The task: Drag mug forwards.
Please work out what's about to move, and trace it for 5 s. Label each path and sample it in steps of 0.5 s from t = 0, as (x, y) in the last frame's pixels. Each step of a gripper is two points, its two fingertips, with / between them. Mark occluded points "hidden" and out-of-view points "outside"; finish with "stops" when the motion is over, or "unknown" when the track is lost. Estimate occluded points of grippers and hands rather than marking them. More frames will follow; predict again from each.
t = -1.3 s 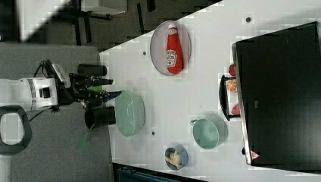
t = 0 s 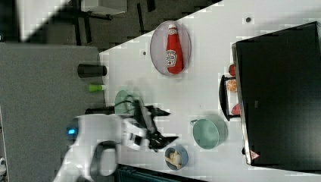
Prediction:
green mug: (210, 132) (210, 132) (210, 132) (209, 131) (207, 124) (206, 108) (204, 87) (203, 62) (202, 50) (202, 46) (202, 46)
black two-finger robot gripper: (170, 114)/(179, 137) (186, 114)/(191, 134) (202, 114)/(204, 130) (215, 114)/(214, 126) (207, 107)/(207, 112) (210, 91)/(207, 96) (209, 71)/(207, 76) (203, 45)/(203, 50) (199, 33)/(201, 40) (192, 31)/(194, 43) (162, 45)/(165, 63)

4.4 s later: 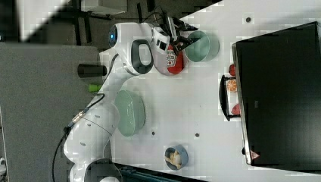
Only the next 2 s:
black two-finger robot gripper: (198, 29)/(200, 39) (168, 42)/(170, 59) (138, 55)/(141, 79) (121, 83)/(126, 104) (113, 119)/(121, 133)

